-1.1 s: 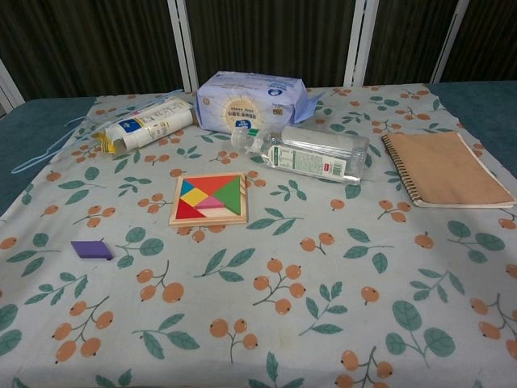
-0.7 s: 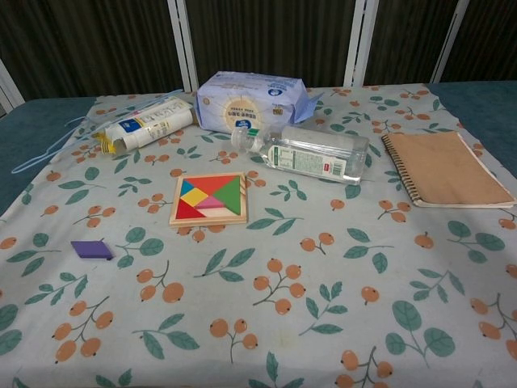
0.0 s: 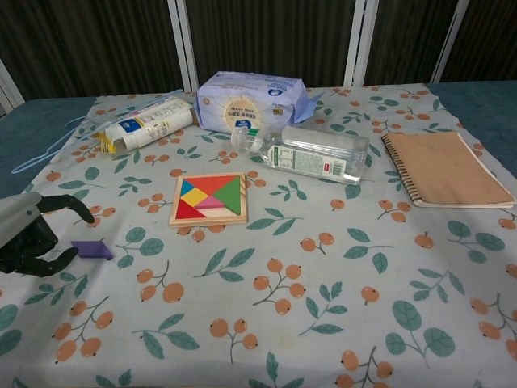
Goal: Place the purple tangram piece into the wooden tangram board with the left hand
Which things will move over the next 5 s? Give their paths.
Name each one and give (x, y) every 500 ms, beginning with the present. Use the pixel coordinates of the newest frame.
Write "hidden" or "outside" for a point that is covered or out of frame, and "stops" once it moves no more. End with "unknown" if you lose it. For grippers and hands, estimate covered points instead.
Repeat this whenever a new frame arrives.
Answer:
purple parallelogram tangram piece: (91, 250) (91, 250) (96, 242) (131, 216) (190, 198) (222, 202) (223, 206) (221, 207) (221, 207) (220, 208) (224, 209)
robot's left hand: (44, 259) (64, 265) (62, 259) (98, 227) (176, 201) (208, 202) (208, 205) (209, 210) (209, 214) (201, 215) (201, 216)

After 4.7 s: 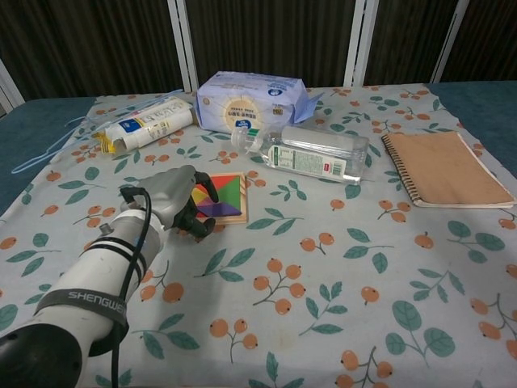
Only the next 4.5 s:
robot's left hand: (200, 215) (210, 217) (225, 220) (240, 225) (224, 225) (217, 227) (213, 225) (209, 223) (209, 214) (30, 171)

